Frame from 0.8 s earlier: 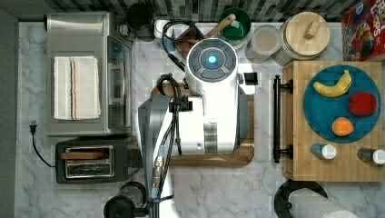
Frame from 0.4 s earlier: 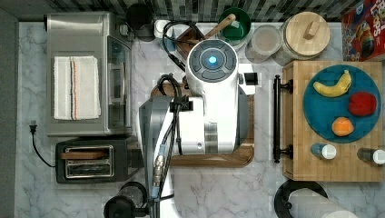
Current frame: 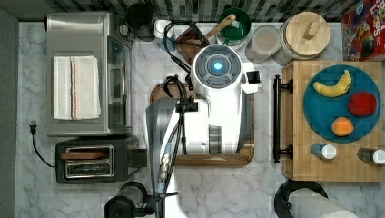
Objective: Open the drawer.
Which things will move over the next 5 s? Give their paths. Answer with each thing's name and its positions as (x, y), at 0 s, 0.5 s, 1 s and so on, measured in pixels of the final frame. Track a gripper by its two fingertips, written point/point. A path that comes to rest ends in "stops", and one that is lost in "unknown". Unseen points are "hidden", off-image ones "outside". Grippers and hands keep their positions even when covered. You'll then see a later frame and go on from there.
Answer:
wooden drawer with black handle: (325, 120) (325, 120) (325, 120) (325, 120) (325, 120) (325, 120) (325, 120) (325, 120) (325, 120) (325, 120) (317, 120)
gripper: (227, 102)/(202, 85) (246, 104)/(217, 96) (271, 105)/(243, 100) (289, 109)/(261, 105) (294, 97)/(265, 96) (293, 97)/(265, 96) (286, 107)/(260, 107) (286, 109)/(260, 108) (285, 112)/(260, 111) (283, 116)/(259, 114) (279, 119)/(254, 114)

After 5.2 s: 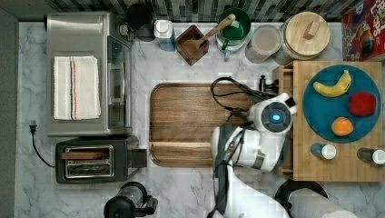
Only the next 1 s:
wooden drawer with black handle: (313, 120) (286, 120) (266, 120)
bag of potato chips: hidden (279, 105) (265, 105)
small beige rectangular packet: hidden (274, 135) (260, 134)
gripper: (269, 119)/(245, 112) (239, 117)/(215, 111) (220, 119)/(196, 115)

